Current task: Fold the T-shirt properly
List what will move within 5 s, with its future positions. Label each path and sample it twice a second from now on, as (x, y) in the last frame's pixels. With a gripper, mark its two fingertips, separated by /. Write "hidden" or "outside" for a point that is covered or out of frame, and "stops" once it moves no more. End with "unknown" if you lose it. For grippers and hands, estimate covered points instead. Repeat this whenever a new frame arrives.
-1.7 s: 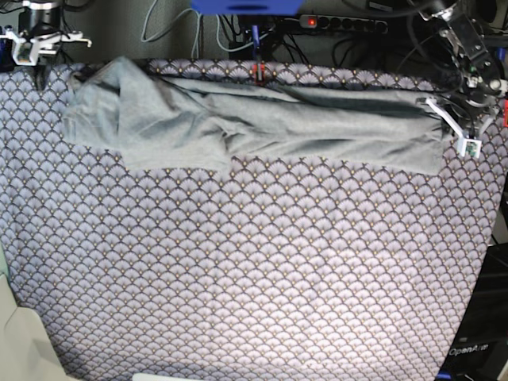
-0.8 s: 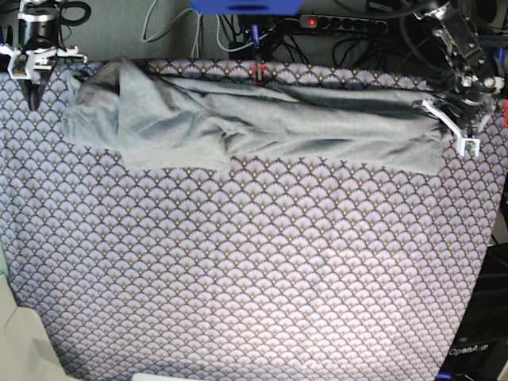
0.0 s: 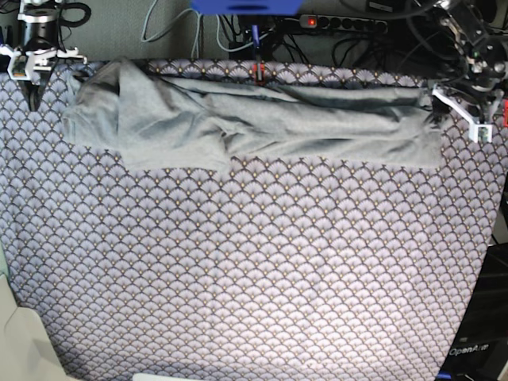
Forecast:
robot's left gripper: (469, 116)/(439, 115) (480, 107)/(450, 108) (486, 118)/(455, 121) (479, 121)/(448, 124) stops
robot's right gripper: (37, 109)/(36, 109) (58, 133)/(42, 133) (124, 113)/(104, 118) (129, 116)/(109, 121) (134, 107)/(114, 111) (126, 108)/(123, 109) (123, 97)/(121, 97) (127, 103)/(114, 106) (149, 102)/(128, 108) (143, 103)/(141, 104) (139, 104)/(137, 104)

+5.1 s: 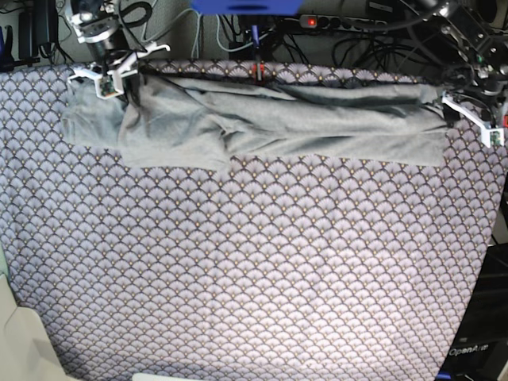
robot's left gripper: (481, 122)/(450, 124) (483, 123)/(453, 125) (483, 122)/(453, 125) (484, 123)/(453, 125) (483, 122)/(453, 125) (484, 122)/(453, 125) (484, 123)/(453, 125) (487, 126)/(456, 128) (473, 131)/(441, 132) (448, 130)/(416, 132) (441, 131)/(411, 135)
robot's right gripper: (138, 103)/(136, 104) (112, 97)/(110, 97) (106, 78)/(104, 78) (114, 68)/(113, 68) (117, 63)/(116, 63) (111, 64)/(110, 64) (95, 79)/(93, 79) (90, 89)/(84, 89) (66, 102)/(60, 101) stops

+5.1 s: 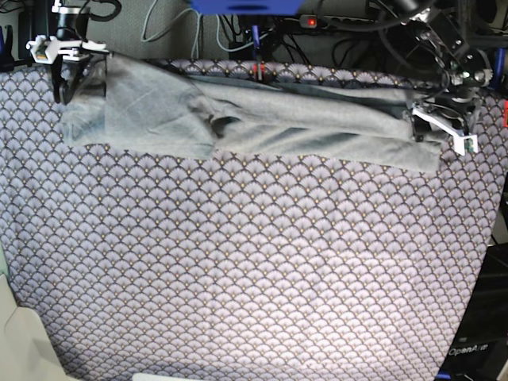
grey T-shirt: (237, 117) (236, 116) (225, 114) (216, 114) (207, 113) (199, 113) (192, 113) stops
robot's left gripper: (441, 131)/(411, 134) (406, 136)/(402, 136) (414, 144)/(410, 144) (395, 152)/(391, 151) (326, 138)/(322, 136) (259, 123)/(255, 120) (212, 123)/(209, 119) (213, 121)/(210, 117) (217, 139)/(201, 122) (288, 132)/(272, 121) (289, 132)/(273, 121)
robot's right gripper: (67, 102)/(61, 101) (67, 102)/(61, 101) (67, 103)/(61, 102) (68, 103)/(62, 102) (68, 103)/(62, 102) (68, 103)/(62, 102) (68, 102)/(62, 101) (68, 102)/(61, 100) (68, 102)/(61, 100) (45, 103)/(40, 101) (53, 129)/(40, 126)

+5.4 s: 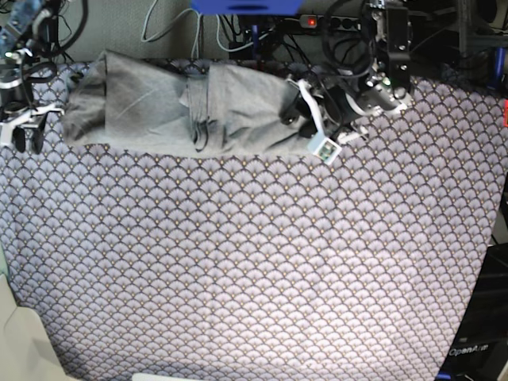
grey T-shirt: (189, 110) (189, 110) (189, 110) (190, 110) (192, 111) (198, 114) (215, 116) (239, 117) (255, 117) (262, 116) (265, 115)
robot's left gripper: (300, 132)/(284, 120) (301, 140)/(286, 129) (302, 140)/(287, 129) (311, 144)/(295, 134) (316, 146)/(300, 135) (343, 157)/(325, 148) (342, 153)/(325, 144) (376, 153)/(359, 145) (378, 147)/(361, 140) (400, 130)/(383, 125) (422, 126)/(405, 122)
robot's right gripper: (41, 150)/(27, 149) (74, 123)/(55, 127) (68, 119)/(50, 120) (87, 118)/(70, 118) (100, 114)/(97, 114) (104, 132)/(101, 133) (135, 136)/(132, 137) (204, 137)/(201, 139) (266, 131)/(264, 134) (292, 125)/(290, 127) (308, 124)/(306, 127)

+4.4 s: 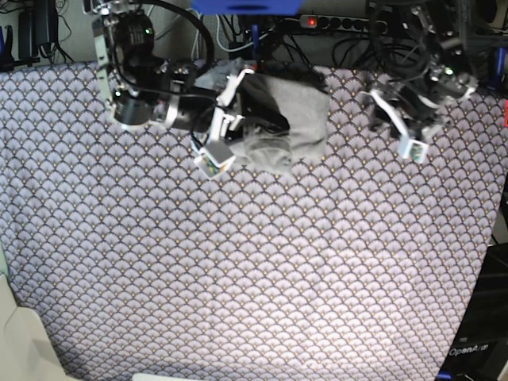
grey T-shirt: (262, 116) (264, 115) (266, 113) (270, 110) (275, 108) (274, 108) (271, 109) (270, 110) (270, 110) (268, 111) (265, 114)
robot's left gripper: (390, 134)/(373, 128) (419, 125)/(402, 122) (424, 124)/(406, 120) (424, 124)/(406, 119) (423, 123)/(405, 119) (417, 132)/(399, 128) (417, 127)/(400, 123) (404, 125)/(387, 118) (348, 101)/(348, 101) (339, 103)/(338, 103) (321, 92)/(321, 92)
robot's right gripper: (286, 127)/(284, 130) (309, 122)/(307, 124) (303, 130)/(300, 135) (332, 112)/(322, 133) (316, 119)/(305, 138) (289, 119)/(287, 123) (268, 137)/(266, 141) (269, 135)/(267, 140) (186, 157)/(183, 161) (168, 151)/(164, 155) (174, 151)/(171, 154)

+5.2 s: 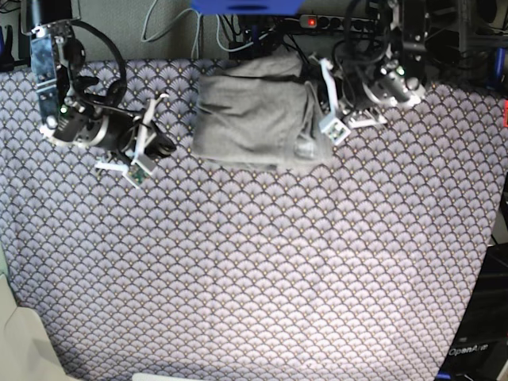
grey T-shirt: (264, 115) (254, 129) (245, 142) (245, 142) (245, 142) (247, 143) (241, 148) stops
robot's left gripper: (318, 104)/(318, 104) (296, 157)/(296, 156) (347, 210)/(347, 210) (337, 135)/(337, 135) (304, 122)/(304, 122) (279, 143)/(279, 143) (279, 183)/(279, 183) (274, 198)/(274, 198) (357, 210)/(357, 210) (427, 113)/(427, 112) (402, 60)/(401, 60)
robot's right gripper: (174, 148)/(171, 151) (175, 132)/(172, 136) (182, 107)/(179, 110) (159, 139)/(156, 142) (170, 146)/(167, 149) (200, 122)/(197, 125) (198, 103)/(195, 106) (196, 98)/(193, 101) (149, 117)/(146, 120) (86, 77)/(82, 79) (86, 26)/(82, 27)

